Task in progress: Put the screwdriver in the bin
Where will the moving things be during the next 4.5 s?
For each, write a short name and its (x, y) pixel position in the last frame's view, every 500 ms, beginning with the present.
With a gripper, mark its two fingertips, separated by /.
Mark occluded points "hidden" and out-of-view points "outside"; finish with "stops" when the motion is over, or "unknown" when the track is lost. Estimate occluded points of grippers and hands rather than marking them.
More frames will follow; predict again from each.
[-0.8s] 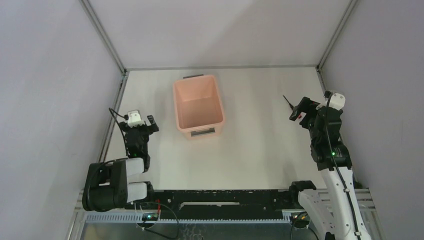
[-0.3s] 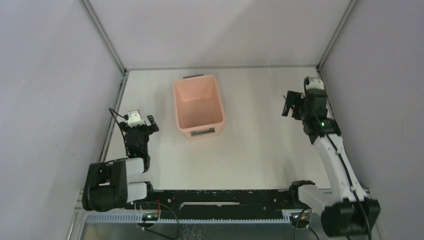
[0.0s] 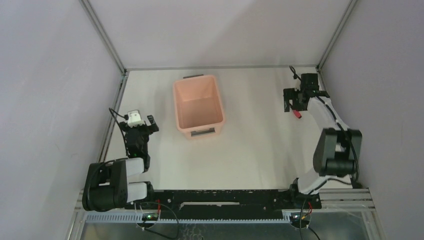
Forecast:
red-handled screwdriver: (292, 107) (292, 107) (293, 108) (301, 92) (247, 82) (207, 95) (203, 113) (205, 117) stops
right gripper: (287, 111)/(307, 109) (289, 110)/(304, 108) (291, 110)/(298, 109) (298, 96)/(303, 96) (245, 86)/(250, 86) (205, 98)/(210, 97) (200, 115)/(206, 114) (203, 107)/(220, 107) (233, 92)/(261, 96) (286, 91)/(313, 100)

